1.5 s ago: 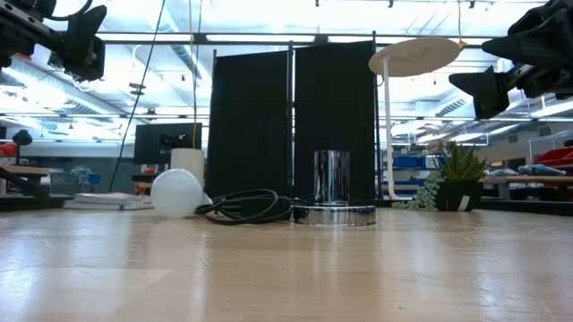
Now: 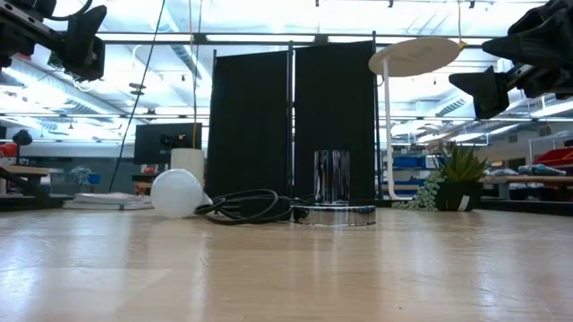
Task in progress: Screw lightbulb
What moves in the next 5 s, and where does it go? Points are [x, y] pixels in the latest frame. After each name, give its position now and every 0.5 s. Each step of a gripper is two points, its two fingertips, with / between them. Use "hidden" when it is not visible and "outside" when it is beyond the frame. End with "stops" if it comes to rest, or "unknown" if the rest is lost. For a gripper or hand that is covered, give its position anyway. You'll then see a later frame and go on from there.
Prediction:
robot's left gripper: [107, 18]/outside [106, 17]/outside [105, 13]/outside [112, 12]/outside [140, 48]/[114, 0] [147, 80]/[142, 45] [177, 63]/[174, 37] [180, 127]/[195, 106] [150, 163]/[168, 162] [166, 173]/[191, 167] [170, 191]/[202, 187]
robot's right gripper: [480, 49]/[448, 80] [481, 26]/[448, 61] [462, 27]/[442, 58] [466, 23]/[443, 56] [468, 49]/[441, 81] [435, 55]/[418, 79] [360, 53]/[354, 74] [323, 52]/[323, 69] [331, 79]/[329, 92] [316, 110]/[317, 118] [310, 104]/[312, 113]

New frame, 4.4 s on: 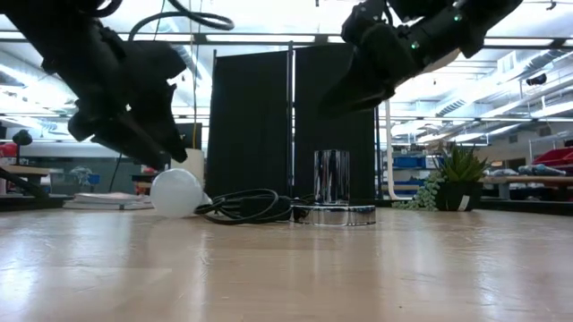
white lightbulb: [179, 194] [181, 194] [182, 194] [171, 193] [177, 183] [194, 161] [251, 92] [281, 85] [305, 94] [311, 95] [315, 89]
robot's left gripper: [167, 174]/[191, 166] [168, 188]/[196, 185] [179, 192]/[216, 192] [167, 213]/[200, 220] [172, 213]/[193, 218] [203, 172]/[220, 177] [265, 103]/[280, 98] [285, 91]/[300, 80] [319, 108]/[338, 96] [317, 120]/[333, 105] [325, 108]/[338, 91]
robot's right gripper: [318, 107]/[318, 116] [310, 104]/[311, 112] [309, 102]/[310, 111] [308, 99]/[310, 109] [307, 98]/[310, 108] [312, 90]/[306, 98] [307, 79]/[311, 94] [313, 85]/[318, 99] [339, 115]/[344, 124] [354, 110]/[356, 120] [346, 106]/[349, 119]

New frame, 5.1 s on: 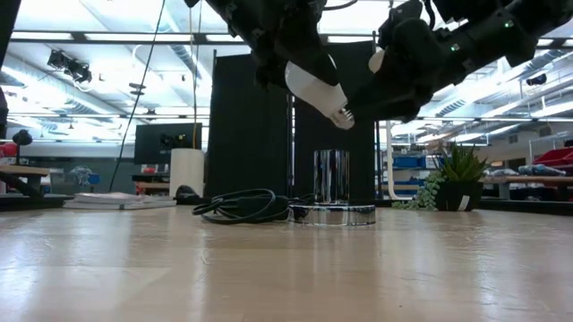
white lightbulb: [316, 88] [317, 105] [326, 114] stops
robot's left gripper: [325, 108]/[338, 90] [329, 122]/[344, 108] [339, 133]/[354, 120] [346, 135]/[360, 120] [346, 130]/[363, 114] [347, 95]/[364, 78] [338, 21]/[353, 12] [255, 29]/[263, 27] [237, 133]/[246, 132] [263, 159]/[272, 156] [298, 174]/[310, 173]
robot's right gripper: [345, 106]/[348, 119] [342, 113]/[346, 125] [346, 119]/[350, 131] [345, 117]/[349, 129] [345, 117]/[349, 129] [347, 113]/[350, 125] [371, 111]/[372, 117] [376, 72]/[372, 81] [369, 43]/[364, 53] [368, 55]/[364, 65] [362, 55]/[353, 67]

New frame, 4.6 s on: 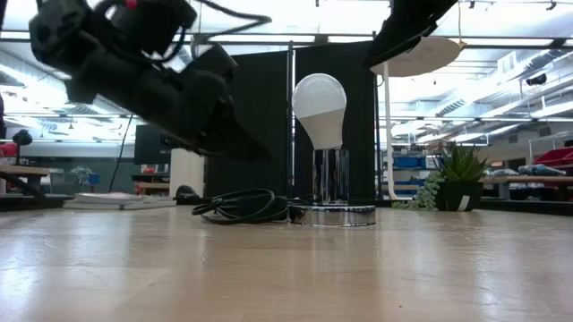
white lightbulb: [321, 114] [327, 113] [332, 113] [339, 109] [350, 101] [359, 99] [365, 100] stops
chrome lamp base: [331, 192] [331, 192] [331, 192] [335, 188] [347, 178] [354, 173] [356, 172] [356, 173] [357, 175] [359, 179] [360, 181]
coiled black power cord: [242, 207] [242, 207] [242, 207] [248, 207] [262, 207] [272, 206] [278, 206] [277, 206] stops
robot's left gripper: [269, 168]/[278, 166] [307, 176]/[321, 175] [329, 185]/[346, 187] [331, 185]/[344, 185] [340, 176]/[354, 175] [351, 168]/[366, 168] [354, 166]/[369, 165] [353, 170]/[368, 168] [354, 170]/[369, 169] stops
robot's right gripper: [366, 58]/[363, 67] [359, 55]/[350, 67] [362, 40]/[351, 55] [368, 45]/[356, 60] [401, 54]/[373, 63] [414, 67]/[381, 76] [393, 84]/[363, 83] [367, 107]/[344, 101] [364, 106]/[341, 104] [360, 105]/[343, 110] [361, 102]/[348, 116]

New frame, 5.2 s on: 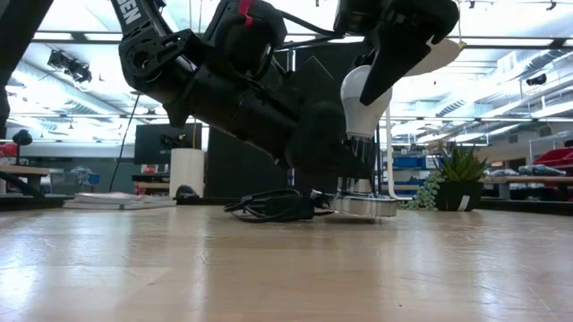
white lightbulb: [365, 103] [365, 103] [364, 102] [362, 108] [360, 117] stops
robot's left gripper: [357, 170]/[371, 173] [355, 169]/[373, 170] [354, 170]/[374, 171] [353, 170]/[374, 169] [353, 175]/[367, 175] [352, 177]/[367, 176] [350, 172]/[372, 176] [336, 168]/[356, 173] [329, 157]/[347, 160] [314, 134]/[331, 132] [315, 136]/[332, 132]
robot's right gripper: [364, 103]/[350, 117] [359, 102]/[348, 116] [364, 104]/[350, 117] [361, 109]/[344, 121] [368, 139]/[349, 147] [366, 131]/[352, 144] [374, 125]/[354, 140] [377, 112]/[357, 129] [385, 109]/[361, 127] [396, 107]/[372, 125] [394, 104]/[372, 120]

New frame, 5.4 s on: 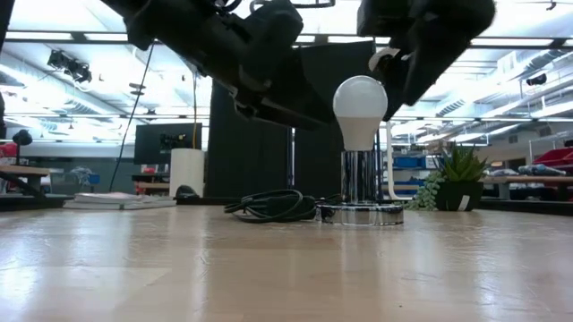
robot's left gripper: [318, 132]/[335, 125] [316, 131]/[338, 123] [323, 125]/[349, 121] [323, 127]/[349, 122] [322, 130]/[348, 126] [335, 119]/[361, 114] [331, 128]/[356, 124] [327, 133]/[352, 131] [319, 140]/[343, 140] [300, 146]/[318, 147] [295, 152]/[315, 150]
robot's right gripper: [409, 102]/[384, 119] [395, 106]/[375, 118] [406, 109]/[383, 124] [397, 98]/[376, 115] [379, 95]/[365, 111] [375, 96]/[363, 112] [374, 99]/[363, 114] [380, 104]/[367, 119] [386, 107]/[371, 120] [387, 104]/[373, 117] [390, 99]/[376, 116]

